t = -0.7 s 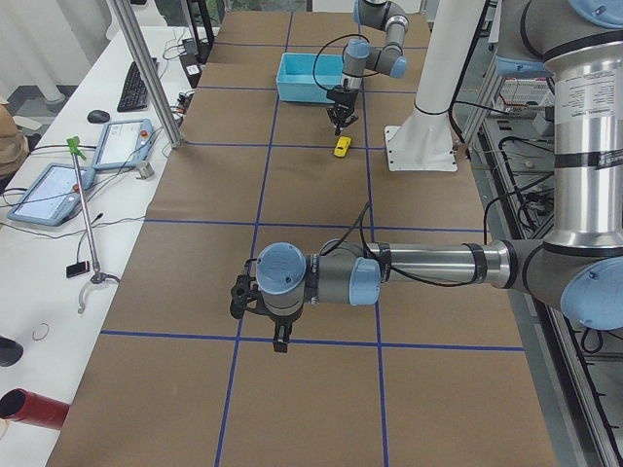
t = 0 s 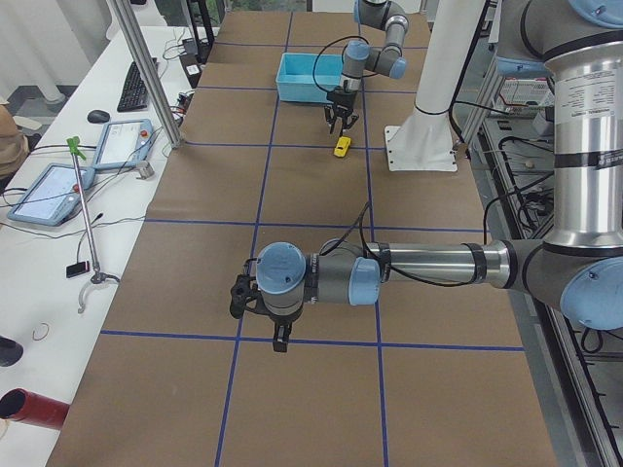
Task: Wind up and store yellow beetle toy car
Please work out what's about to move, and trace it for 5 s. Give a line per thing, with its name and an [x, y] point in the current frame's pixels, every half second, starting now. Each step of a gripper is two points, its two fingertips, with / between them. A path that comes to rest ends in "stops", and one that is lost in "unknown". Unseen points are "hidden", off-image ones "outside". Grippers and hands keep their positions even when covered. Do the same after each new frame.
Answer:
yellow beetle toy car: [342, 147] [342, 147] [342, 147] [342, 147] [342, 146] [340, 134] [331, 105] [317, 66] [310, 58] [307, 63] [313, 77]
robot's right gripper: [340, 140]/[333, 137] [346, 143]/[327, 136] [348, 151]/[329, 144] [352, 153]/[333, 146] [349, 153]/[336, 148] [348, 145]/[338, 142] [334, 111]/[323, 108] [321, 67]/[310, 66] [316, 60]/[307, 59] [314, 69]/[304, 68] [318, 83]/[310, 82]

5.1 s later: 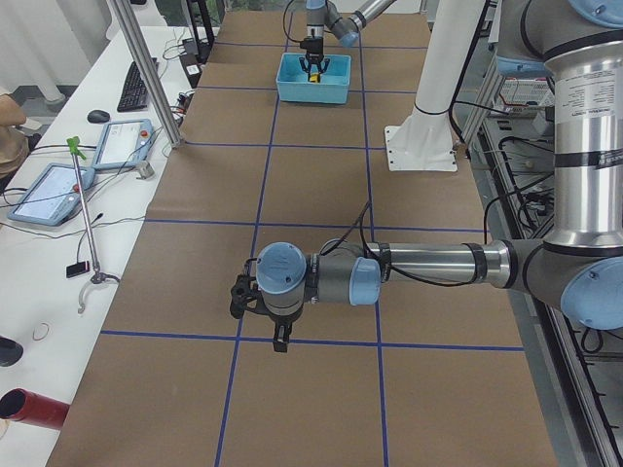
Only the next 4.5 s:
robot's right gripper: [319, 85]/[311, 84] [327, 88]/[313, 87] [333, 68]/[315, 66] [315, 33]/[302, 28] [306, 17]/[303, 12] [314, 12]/[317, 6] [314, 8]/[319, 1] stops

